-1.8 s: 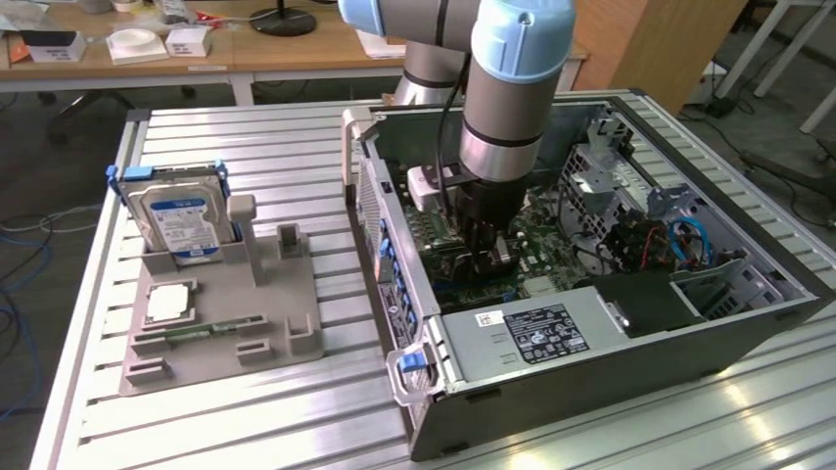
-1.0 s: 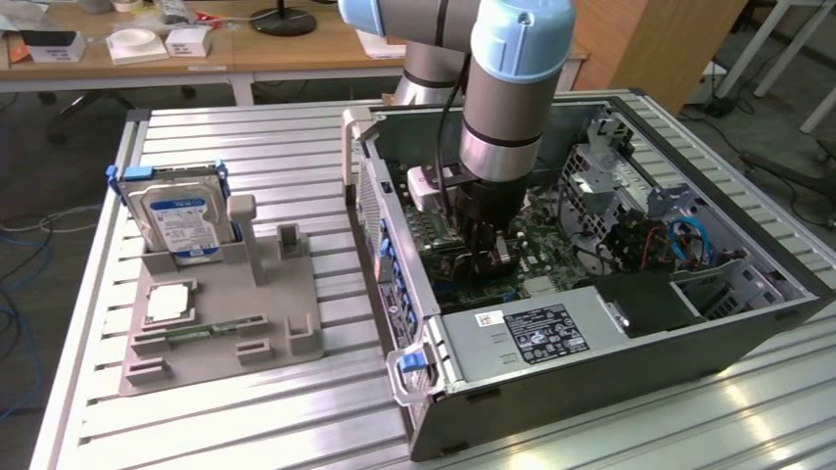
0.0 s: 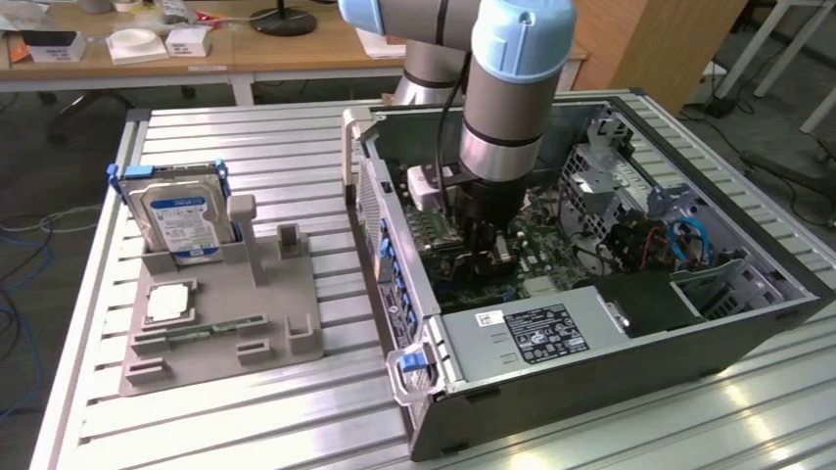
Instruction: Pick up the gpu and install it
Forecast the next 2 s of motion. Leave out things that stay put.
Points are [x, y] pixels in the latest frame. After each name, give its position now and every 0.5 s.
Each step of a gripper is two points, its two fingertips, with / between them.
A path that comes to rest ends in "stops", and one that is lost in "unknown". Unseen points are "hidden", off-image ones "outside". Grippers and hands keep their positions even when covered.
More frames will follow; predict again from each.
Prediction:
gripper: [470, 263]/[477, 278] [472, 259]/[479, 274] [474, 252]/[481, 266] [477, 244]/[484, 258] [479, 239]/[486, 253]

